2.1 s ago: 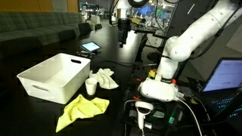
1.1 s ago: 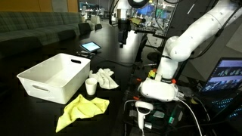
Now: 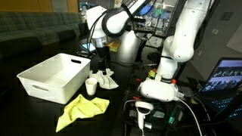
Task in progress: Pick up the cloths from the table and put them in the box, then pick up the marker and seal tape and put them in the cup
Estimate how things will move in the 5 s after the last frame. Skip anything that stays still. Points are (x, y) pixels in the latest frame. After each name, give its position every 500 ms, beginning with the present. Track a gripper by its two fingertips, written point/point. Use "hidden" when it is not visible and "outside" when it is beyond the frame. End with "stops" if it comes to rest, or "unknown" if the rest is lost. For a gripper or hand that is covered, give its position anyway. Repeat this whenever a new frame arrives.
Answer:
gripper: (109, 67)/(106, 74) (94, 76)/(86, 84) (87, 82)/(76, 92) (83, 89)/(72, 100) (76, 95)/(64, 107) (78, 99)/(68, 111) (80, 101)/(71, 114) (77, 101)/(69, 114) (75, 101)/(67, 114) (75, 105)/(69, 113) (74, 108)/(73, 110)

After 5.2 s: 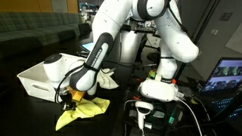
yellow cloth: (81, 110) (79, 105) (76, 95) (76, 80) (74, 63) (68, 51) (61, 53) (58, 55) (59, 70) (60, 79) (60, 79)
gripper: (75, 108)/(74, 109) (72, 100)/(72, 101) (73, 83)/(73, 84) (75, 66)/(75, 67) (75, 49)/(74, 49) (68, 34)/(67, 34) (61, 41)/(60, 41) (59, 43)/(58, 43) (60, 42)/(57, 43) (69, 48)/(59, 51) (82, 57)/(72, 64)

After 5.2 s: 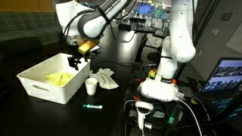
gripper: (86, 62)/(77, 70) (94, 73)/(88, 83) (105, 78)/(101, 89) (109, 85)/(106, 96) (106, 96)/(104, 107) (105, 103)/(103, 114) (103, 104)/(100, 115) (100, 103)/(97, 114) (99, 105)/(97, 112) (98, 106)/(97, 112) (97, 107)/(97, 109)

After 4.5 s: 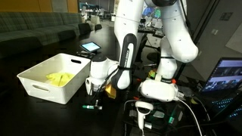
green and white marker: (92, 107) (92, 107) (92, 107) (93, 107) (95, 102) (92, 95) (85, 87) (84, 82) (87, 79) (91, 78) (92, 78)
gripper: (98, 106)/(97, 112) (97, 107)/(97, 109) (97, 107)/(97, 109) (99, 107)/(99, 110) (101, 102)/(101, 105) (97, 96)/(97, 98) (88, 90)/(88, 92) (88, 84)/(87, 85) (92, 80)/(91, 81) (95, 82)/(93, 83) (96, 82)/(94, 84)

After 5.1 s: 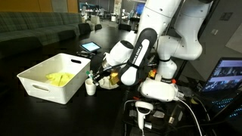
green and white marker: (92, 78) (93, 76) (92, 72) (90, 73) (91, 77) (93, 76) (104, 59) (107, 51) (103, 52) (96, 56) (94, 60)
gripper: (96, 82)/(94, 84) (96, 80)/(94, 81) (96, 75)/(94, 76) (94, 78)/(92, 79) (96, 80)/(95, 82) (98, 78)/(97, 79) (109, 61)/(108, 61) (115, 50)/(114, 49) (111, 53)/(109, 52) (100, 57)/(98, 56) (97, 60)/(94, 60)

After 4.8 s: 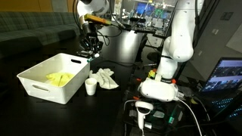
green and white marker: (93, 58) (94, 62) (92, 64) (90, 66) (88, 69) (90, 72) (90, 75) (89, 76) (88, 77) (88, 77) hidden
gripper: (98, 58)/(94, 58) (98, 62)/(95, 62) (96, 62)/(93, 62) (93, 65)/(89, 65) (92, 68)/(88, 68) (92, 72)/(89, 71) (93, 74)/(90, 74) (92, 75)/(89, 75) (91, 76)/(88, 75) (92, 77)/(88, 76) (97, 77)/(87, 75)

